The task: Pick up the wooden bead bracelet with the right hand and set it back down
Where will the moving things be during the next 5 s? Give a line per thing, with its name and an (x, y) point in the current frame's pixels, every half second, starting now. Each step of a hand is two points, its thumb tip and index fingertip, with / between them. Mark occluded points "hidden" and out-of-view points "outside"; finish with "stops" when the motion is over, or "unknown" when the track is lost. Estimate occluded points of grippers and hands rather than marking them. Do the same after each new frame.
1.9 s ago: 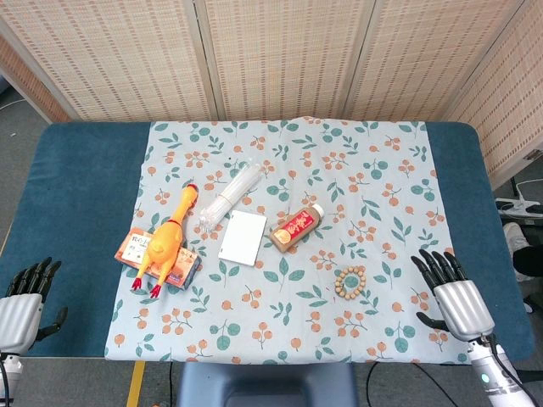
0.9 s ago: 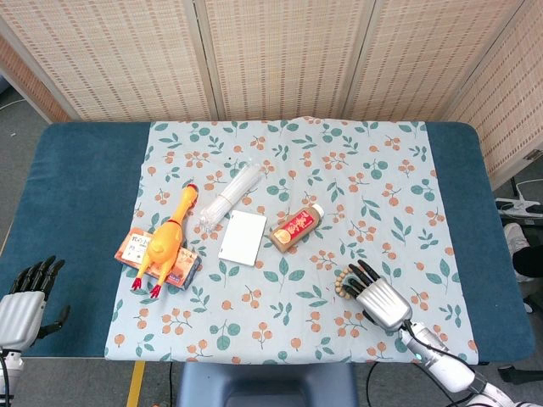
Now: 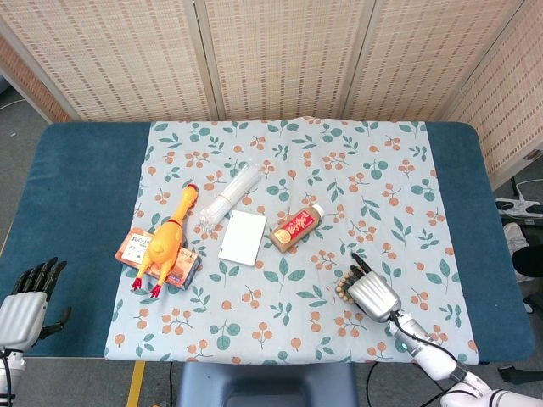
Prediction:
wooden bead bracelet: (350, 287) (345, 282) (326, 264) (322, 251) (326, 251) (322, 258) (322, 262) (326, 260) (326, 262) stops
right robot hand: (355, 302)/(344, 287) (344, 293)/(340, 284) (329, 264)/(322, 262) (325, 246)/(315, 251) (329, 241)/(313, 252) (340, 244)/(309, 257) (350, 256)/(309, 258) (341, 251)/(315, 258) (335, 251)/(316, 261) (339, 250)/(317, 263) (342, 252)/(320, 262)

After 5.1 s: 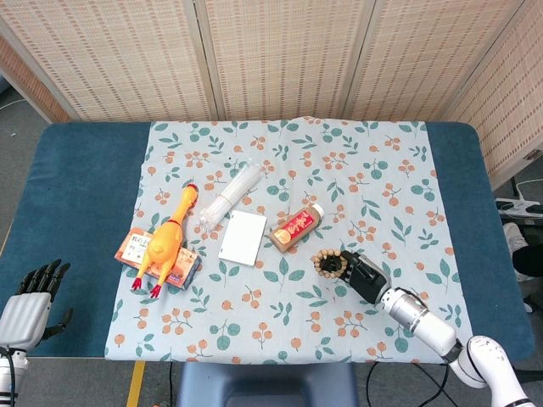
wooden bead bracelet: (330, 264) (328, 263) (324, 263) (323, 263) (323, 266) (320, 265) (325, 264) (340, 262) (350, 272) (353, 274) (354, 274)
right robot hand: (342, 253)/(321, 262) (338, 256)/(321, 262) (327, 259)/(310, 265) (327, 260)/(307, 263) (323, 265)/(305, 270) (323, 260)/(303, 275) (332, 263)/(313, 273) (351, 271)/(335, 268) (356, 276)/(347, 265) (365, 278)/(346, 245) (364, 279)/(345, 243)

